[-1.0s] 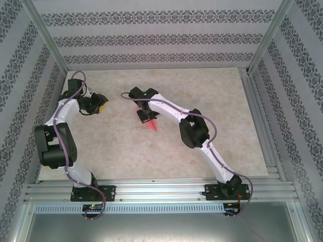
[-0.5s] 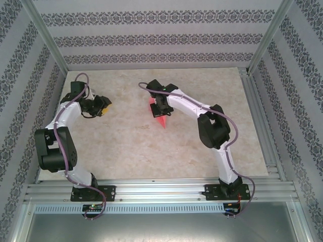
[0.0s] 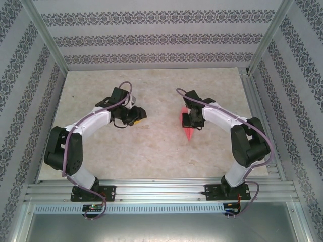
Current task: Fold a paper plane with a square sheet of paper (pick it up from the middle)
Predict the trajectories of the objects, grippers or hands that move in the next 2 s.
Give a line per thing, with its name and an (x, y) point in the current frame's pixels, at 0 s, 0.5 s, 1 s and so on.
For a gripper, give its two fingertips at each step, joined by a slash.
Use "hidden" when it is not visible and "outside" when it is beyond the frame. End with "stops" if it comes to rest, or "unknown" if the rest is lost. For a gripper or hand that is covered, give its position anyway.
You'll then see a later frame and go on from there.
robot's left gripper: (140, 121)/(145, 117) (139, 117)/(144, 114) (125, 111)/(136, 108) (96, 106)/(116, 103) (91, 116)/(109, 114)
robot's right gripper: (187, 126)/(187, 126) (185, 128)/(189, 128) (190, 114)/(199, 114) (221, 112)/(241, 118) (218, 109)/(235, 113)

